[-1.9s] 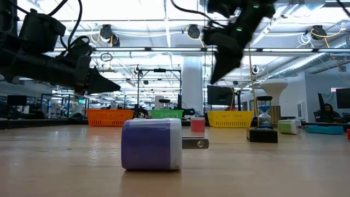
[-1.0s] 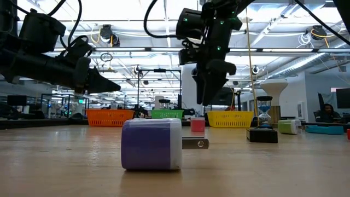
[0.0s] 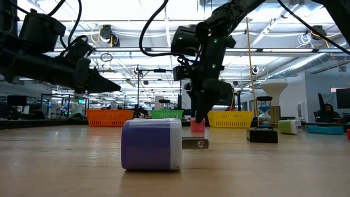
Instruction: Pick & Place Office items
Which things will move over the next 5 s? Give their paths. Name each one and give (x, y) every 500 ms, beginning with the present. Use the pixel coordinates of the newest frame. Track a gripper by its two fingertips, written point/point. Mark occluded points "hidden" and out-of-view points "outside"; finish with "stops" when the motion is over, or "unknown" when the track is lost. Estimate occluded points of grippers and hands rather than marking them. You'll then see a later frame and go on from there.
red and white charger: (198, 125) (207, 122) (215, 119) (224, 116) hidden hidden hidden hidden hidden hidden hidden
robot's right gripper: (199, 124)/(195, 122) (201, 105)/(200, 104) (217, 96)/(217, 94) (218, 114)/(217, 112) (220, 116)/(219, 113) (222, 115)/(220, 112) (219, 115)/(218, 111) (217, 113)/(216, 110) (225, 100)/(225, 98) (237, 106)/(237, 106) (236, 111)/(236, 111)

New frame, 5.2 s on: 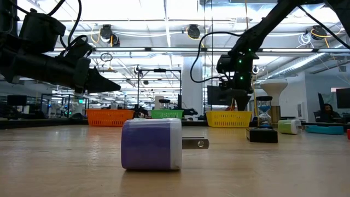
robot's right gripper: (239, 111)/(239, 111) (240, 111)/(240, 111) (238, 107)/(238, 107) (239, 110)/(239, 110) (240, 111)/(240, 111) (234, 107)/(234, 107) (236, 105)/(236, 105) (236, 109)/(236, 109) (243, 85)/(247, 85) (267, 92)/(278, 92) (255, 100)/(267, 101)

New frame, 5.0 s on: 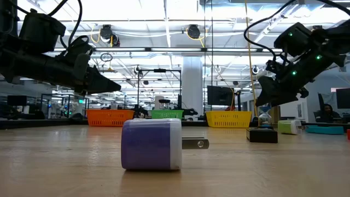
hourglass with blue sand: (265, 113) (250, 99) (230, 90) (193, 101) (179, 109) (179, 112) (180, 112) (181, 112) (181, 112) (179, 107) (177, 101)
robot's right gripper: (255, 100)/(267, 101) (251, 100)/(258, 100) (223, 74)/(229, 77) (179, 89)/(185, 91) (170, 98)/(176, 100) (173, 97)/(182, 99) (181, 80)/(191, 84) (179, 92)/(188, 95) (178, 103)/(186, 104) (179, 102)/(184, 102) (173, 79)/(178, 80)

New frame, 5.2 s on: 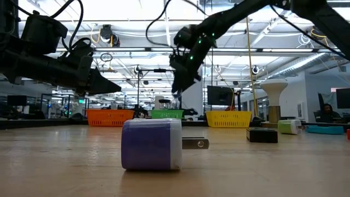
hourglass with blue sand: (176, 99) (175, 106) (175, 109) stops
robot's left gripper: (121, 89)/(122, 89) (121, 89)/(122, 89) (121, 89)/(122, 89) (121, 89)/(122, 89) (121, 89)/(122, 89) (122, 88)/(122, 88) (128, 84)/(129, 83) (156, 76)/(157, 75) (159, 73)/(160, 72) (162, 68)/(164, 67) (119, 85)/(121, 83)
robot's right gripper: (173, 91)/(178, 91) (173, 97)/(177, 97) (174, 101)/(178, 101) (175, 101)/(179, 100) (174, 100)/(179, 98) (181, 81)/(182, 81) (200, 77)/(200, 77) (226, 58)/(226, 59) (232, 68)/(232, 68) (232, 70)/(233, 70) (233, 72)/(233, 72)

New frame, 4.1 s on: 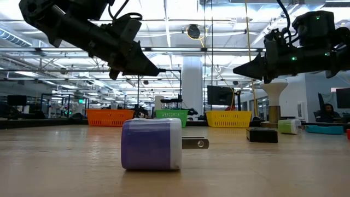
black rectangular box: (262, 135) (262, 135) (262, 135) (262, 135) (262, 135) (262, 135) (262, 135) (262, 135) (238, 126) (214, 116) (187, 111)
robot's left gripper: (159, 73)/(160, 72) (162, 68)/(164, 67) (100, 90)/(102, 88) (66, 85)/(69, 81) (200, 88)/(203, 85) (183, 101)/(185, 98) (159, 94)/(159, 94) (172, 90)/(172, 90) (171, 98)/(171, 98) (168, 100)/(168, 100) (132, 88)/(132, 88)
robot's right gripper: (232, 68)/(232, 68) (233, 70)/(233, 70) (233, 72)/(233, 72) (233, 72)/(233, 72) (233, 72)/(233, 72) (232, 66)/(232, 66) (228, 47)/(228, 48) (246, 100)/(245, 101) (285, 125)/(250, 121) (276, 145)/(251, 140) (183, 119)/(183, 119)

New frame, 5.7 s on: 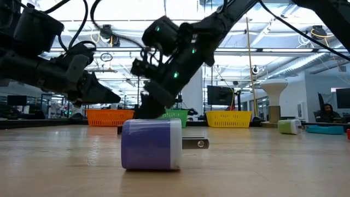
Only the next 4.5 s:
robot's left gripper: (121, 99)/(121, 99) (135, 93)/(136, 92) (148, 114)/(150, 113) (135, 117)/(142, 114) (136, 118)/(143, 114) (137, 128)/(142, 128) (137, 130)/(140, 130) (118, 92)/(123, 91) (105, 106)/(111, 105) (105, 115)/(112, 114)
robot's right gripper: (134, 130)/(138, 126) (173, 90)/(173, 89) (205, 73)/(205, 73) (209, 69)/(209, 69) stops

